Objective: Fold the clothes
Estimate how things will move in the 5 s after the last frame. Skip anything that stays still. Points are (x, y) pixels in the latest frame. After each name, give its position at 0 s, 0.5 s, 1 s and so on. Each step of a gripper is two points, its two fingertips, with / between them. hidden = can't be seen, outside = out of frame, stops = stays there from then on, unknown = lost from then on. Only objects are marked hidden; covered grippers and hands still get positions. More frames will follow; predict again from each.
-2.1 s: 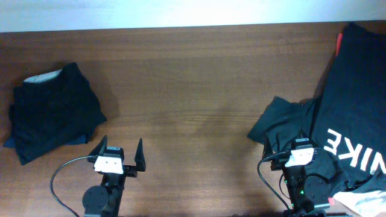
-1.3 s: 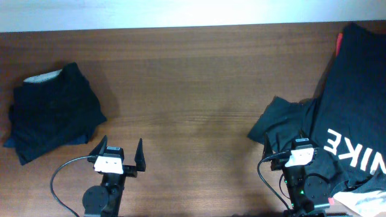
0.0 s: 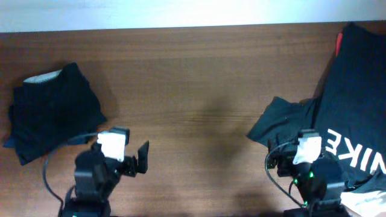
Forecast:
dark NIKE T-shirt: (344, 118) (341, 110) (338, 100) (315, 107) (279, 124) (276, 122) (220, 100) (205, 97) (189, 95) (180, 95) (180, 97)
white garment: (344, 136) (343, 136) (341, 136) (342, 133) (344, 130) (344, 130) (333, 131) (329, 131) stops
red garment: (344, 112) (342, 112) (340, 113) (340, 113) (343, 112) (343, 112) (333, 112) (331, 112) stops
robot's left gripper: (113, 136)/(145, 141) (112, 130)/(144, 134) (112, 128)/(144, 131) (112, 127)/(144, 131) (125, 129)/(154, 132) (198, 144)/(220, 140) (124, 66)/(129, 63) (171, 136)/(189, 131) (113, 108)/(113, 108) (124, 139)/(146, 129) (122, 139)/(122, 139)
robot's right gripper: (269, 140)/(301, 137) (254, 137)/(279, 136) (271, 116)/(271, 116) (210, 93)/(210, 93) (244, 95)/(276, 91) (268, 100)/(301, 101) (269, 100)/(302, 102) (269, 100)/(302, 102) (269, 100)/(302, 102) (269, 102)/(301, 104) (276, 110)/(283, 110)

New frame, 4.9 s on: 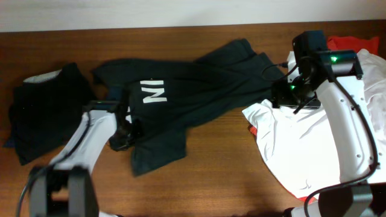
dark NIKE T-shirt: (180, 96) (181, 100) (183, 101) (184, 101) (184, 101) (184, 101) (189, 99) (204, 93) (209, 83) (197, 18) (204, 76)
white garment: (327, 131) (330, 132) (344, 136) stops
red garment: (328, 112) (329, 111) (336, 110) stops
robot's left gripper: (135, 142)/(135, 142) (110, 145)/(110, 145) (109, 153)/(109, 153) (109, 150)/(109, 150) (109, 149)/(109, 149) (108, 148)/(108, 148) (104, 126)/(104, 126) (45, 61)/(45, 61) (81, 6)/(81, 6) (84, 30)/(84, 30) (124, 135)/(124, 135)
robot's right gripper: (273, 103)/(296, 104) (254, 123)/(259, 123) (297, 118)/(313, 130) (276, 105)/(289, 112) (278, 105)/(286, 110) (280, 107)/(287, 111) (294, 99)/(294, 99) (379, 70)/(379, 70) (341, 14)/(341, 14) (351, 40)/(351, 40) (304, 131)/(304, 131)

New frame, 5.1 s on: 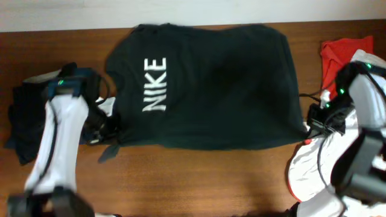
dark NIKE T-shirt: (205, 88) (203, 88) (201, 88) (201, 91) (207, 99) (207, 99) (206, 103) (204, 108) (202, 112) stops
robot's left gripper: (118, 140)/(118, 140) (110, 121)/(110, 121) (107, 109)/(121, 101) (119, 135)/(138, 127) (112, 146)/(132, 138) (119, 131)/(137, 123) (122, 152)/(139, 145) (100, 81)/(127, 76) (128, 56)/(149, 57) (137, 69)/(137, 69) (137, 82)/(137, 82)
robot's right gripper: (307, 137)/(307, 137) (314, 107)/(315, 107) (293, 85)/(306, 89) (292, 119)/(296, 120) (305, 146)/(307, 147) (295, 125)/(303, 129) (289, 148)/(294, 150) (300, 110)/(321, 120) (296, 116)/(317, 126) (298, 89)/(319, 98) (285, 66)/(306, 73)

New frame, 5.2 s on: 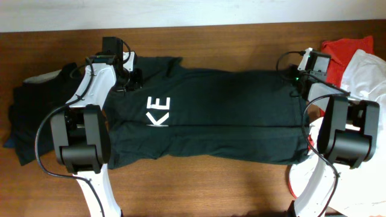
dark NIKE T-shirt: (202, 114) (203, 123) (204, 136) stops
robot's left gripper: (137, 83)/(137, 83) (119, 78)/(119, 78) (122, 136)/(122, 136) (114, 130)/(124, 128) (160, 106)/(172, 106) (170, 121)/(170, 121) (176, 149)/(176, 149) (155, 116)/(168, 115) (119, 128)/(137, 122) (100, 145)/(116, 135) (97, 118)/(107, 113)
robot's right gripper: (288, 71)/(296, 73) (308, 85)/(308, 85) (319, 131)/(319, 131) (306, 138)/(326, 145) (304, 137)/(324, 144) (304, 137)/(324, 144) (304, 136)/(324, 144) (303, 136)/(324, 144) (296, 138)/(321, 147) (294, 139)/(322, 147) (292, 140)/(321, 148)

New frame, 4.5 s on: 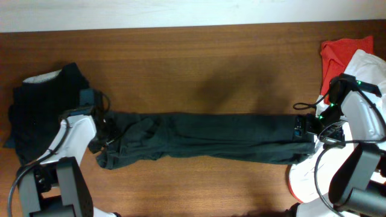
dark NIKE T-shirt: (204, 138) (204, 138) (204, 138) (204, 138) (204, 138) (200, 131) (198, 127) (198, 127) (199, 127) (207, 126) (198, 127)
white garment: (347, 137) (347, 137) (347, 137) (347, 137) (347, 137) (346, 137) (350, 138) (357, 140) stops
robot's left gripper: (100, 145)/(116, 135) (97, 118)/(107, 113) (55, 127)/(64, 117) (128, 124)/(142, 119) (130, 130)/(144, 126) (125, 129)/(139, 124) (118, 128)/(133, 121) (118, 130)/(135, 124) (118, 131)/(135, 124) (116, 132)/(140, 123) (111, 127)/(136, 119)
robot's right gripper: (294, 139)/(322, 147) (292, 140)/(321, 148) (292, 140)/(321, 148) (308, 132)/(308, 132) (316, 138)/(316, 138) (295, 129)/(299, 131) (320, 140)/(333, 150) (304, 116)/(322, 122) (277, 125)/(294, 127) (286, 128)/(286, 128) (249, 107)/(250, 107)

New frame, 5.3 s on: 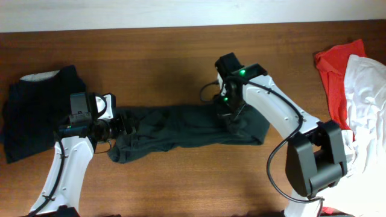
dark NIKE T-shirt: (187, 128) (186, 127) (185, 127) (182, 127) (181, 128) (181, 128) (181, 128) (181, 127) (185, 125) (201, 122) (200, 122)
robot's left gripper: (111, 127)/(136, 119) (111, 128)/(136, 119) (111, 128)/(136, 119) (111, 129)/(137, 120) (112, 130)/(137, 122) (111, 130)/(137, 122) (109, 133)/(133, 128) (103, 111)/(103, 111) (191, 109)/(191, 109) (227, 119)/(243, 126) (119, 84)/(138, 78)
robot's right gripper: (224, 114)/(224, 113) (229, 92)/(243, 91) (239, 108)/(239, 108) (209, 123)/(211, 123) (213, 105)/(228, 99) (210, 136)/(226, 131) (228, 114)/(257, 107) (269, 104)/(300, 106) (270, 106)/(300, 108) (268, 109)/(298, 111) (195, 127)/(216, 114)

